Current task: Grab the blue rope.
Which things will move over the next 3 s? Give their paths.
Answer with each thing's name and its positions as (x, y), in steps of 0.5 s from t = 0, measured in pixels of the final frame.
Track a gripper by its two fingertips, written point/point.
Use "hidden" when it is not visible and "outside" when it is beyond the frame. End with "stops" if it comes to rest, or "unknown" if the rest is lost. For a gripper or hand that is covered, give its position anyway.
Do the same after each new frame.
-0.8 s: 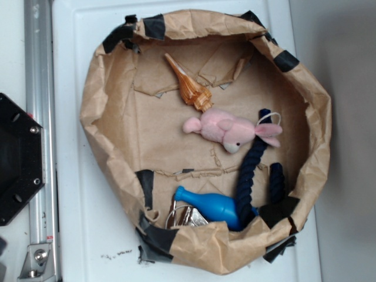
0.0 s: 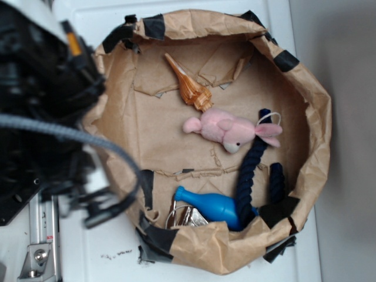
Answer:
dark blue rope: (256, 175) (256, 175) (256, 175) (256, 177) (254, 176) (228, 174) (211, 173)
blue plastic bowling pin: (217, 209) (217, 209) (217, 209) (217, 209) (215, 207) (200, 200) (191, 195)
pink plush bunny: (230, 130) (230, 130) (230, 130) hidden hidden hidden (229, 121)
black robot gripper: (44, 138)/(82, 120) (117, 135)/(160, 132) (191, 132)/(238, 144) (225, 150)/(266, 165) (240, 159)/(258, 167) (214, 154)/(232, 160) (199, 152)/(216, 156)

